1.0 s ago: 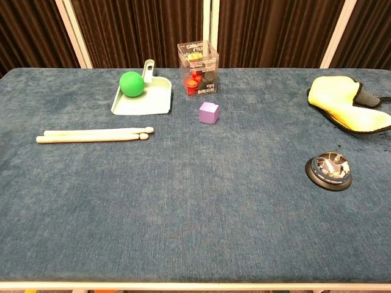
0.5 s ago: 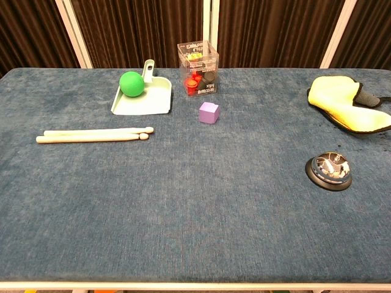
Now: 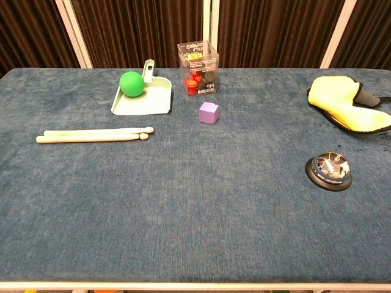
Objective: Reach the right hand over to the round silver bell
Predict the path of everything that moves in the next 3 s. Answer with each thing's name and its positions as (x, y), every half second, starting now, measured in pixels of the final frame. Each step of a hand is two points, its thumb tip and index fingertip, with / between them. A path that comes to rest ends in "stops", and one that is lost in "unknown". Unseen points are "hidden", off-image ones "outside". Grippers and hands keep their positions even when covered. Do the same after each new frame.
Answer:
black five-fingered robot hand: outside outside (388, 172)/(353, 146) (379, 176)/(340, 150) (376, 176)/(338, 149) (376, 184)/(338, 153) (379, 184)/(340, 153)

